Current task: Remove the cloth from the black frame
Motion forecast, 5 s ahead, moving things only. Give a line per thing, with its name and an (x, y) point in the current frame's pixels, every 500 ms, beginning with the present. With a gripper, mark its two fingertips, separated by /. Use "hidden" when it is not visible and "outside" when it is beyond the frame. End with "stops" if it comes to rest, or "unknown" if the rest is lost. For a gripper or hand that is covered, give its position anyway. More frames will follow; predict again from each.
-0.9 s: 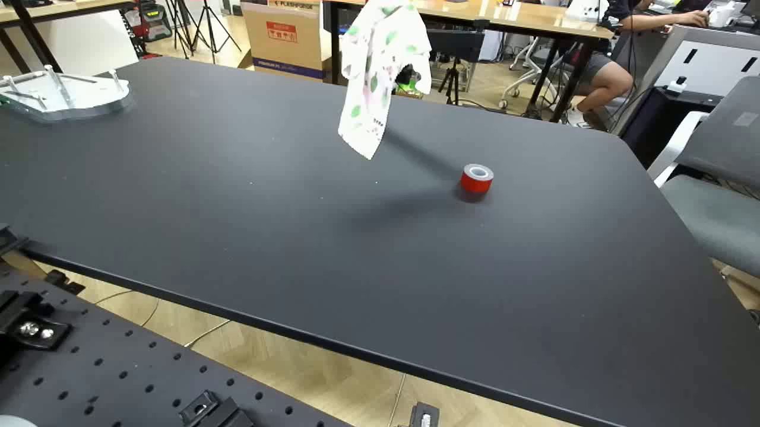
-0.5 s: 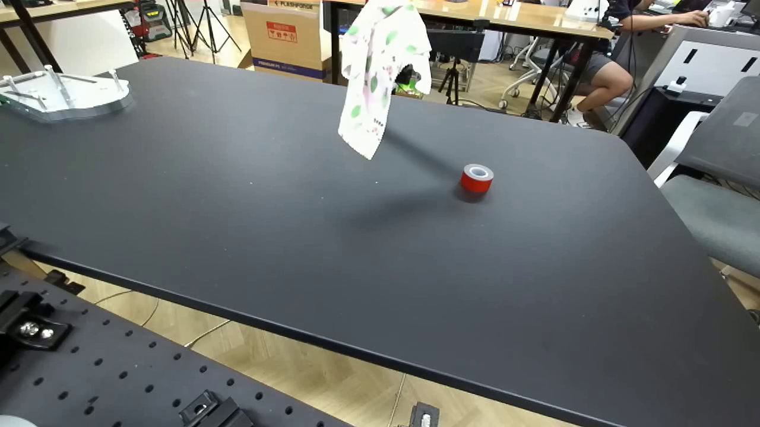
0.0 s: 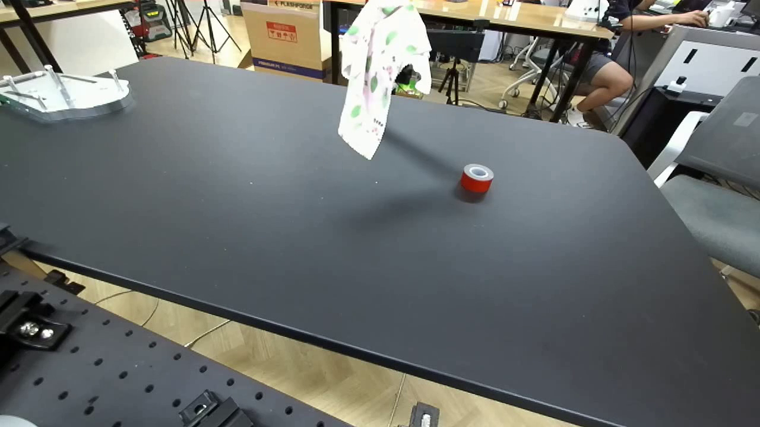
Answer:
white cloth with green leaf pattern: (380, 66) (380, 66) (380, 66) (380, 66) (379, 66) (377, 66) (375, 65) (363, 62) (343, 56) (234, 60) (216, 95)
black robot gripper: outside outside outside outside outside outside (388, 15)/(395, 17) (362, 11)/(370, 13) (319, 5)/(327, 6) (215, 3)/(223, 4) (191, 33)/(201, 34)

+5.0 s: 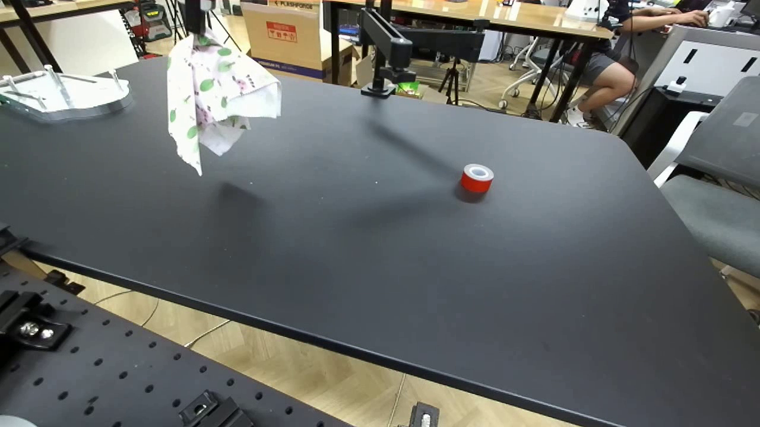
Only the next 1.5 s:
white cloth with green leaf pattern: (216, 95) (234, 124) (245, 166) (245, 166)
black robot gripper: (191, 33)/(201, 34) (209, 71)/(219, 72) (195, 74)/(240, 85) (179, 64)/(253, 87)

